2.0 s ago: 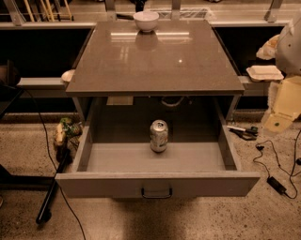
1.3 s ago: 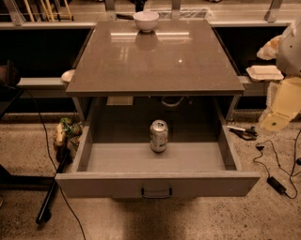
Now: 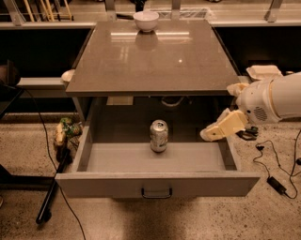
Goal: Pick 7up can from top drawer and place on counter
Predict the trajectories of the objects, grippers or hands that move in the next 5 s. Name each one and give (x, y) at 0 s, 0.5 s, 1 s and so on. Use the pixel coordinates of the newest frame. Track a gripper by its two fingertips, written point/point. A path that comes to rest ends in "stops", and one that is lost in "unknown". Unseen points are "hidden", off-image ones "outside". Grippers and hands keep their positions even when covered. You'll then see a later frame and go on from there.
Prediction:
silver 7up can: (159, 136) (159, 136) (159, 136) (159, 136) (159, 136) (159, 136) (159, 136) (156, 138) (162, 135) (171, 128) (179, 117)
robot gripper with cream fingers: (202, 135)/(228, 89) (193, 141)/(218, 97) (184, 147)/(208, 106) (173, 152)/(198, 113) (162, 153)/(188, 117) (153, 153)/(179, 118) (148, 150)/(172, 118) (146, 142)/(159, 124) (152, 135)/(162, 122) (161, 129)/(172, 115) (170, 118)/(181, 103)

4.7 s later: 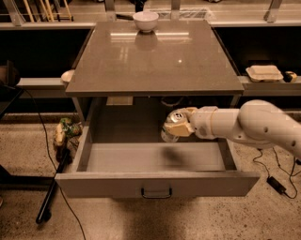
silver 7up can: (174, 126) (182, 113) (191, 99) (200, 81) (202, 72) (191, 58) (182, 52) (177, 52) (180, 52) (185, 50) (192, 49)
robot gripper with cream fingers: (165, 127)/(175, 113) (173, 113)/(184, 98) (182, 100)/(192, 82) (190, 82)/(201, 63) (192, 74)/(203, 53) (181, 60)/(190, 41) (173, 52)/(182, 36) (168, 50)/(177, 35) (170, 48)/(178, 35) (175, 46)/(183, 34) (182, 45)/(190, 33)

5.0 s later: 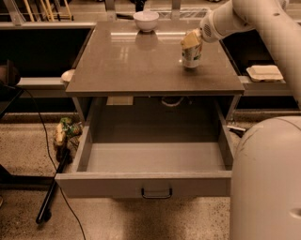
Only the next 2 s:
silver 7up can: (192, 49) (196, 50) (201, 51) stops
robot gripper with cream fingers: (182, 45)/(190, 33) (186, 45)/(194, 34) (191, 45)/(198, 35) (185, 49)/(200, 25) (187, 51)/(202, 19)

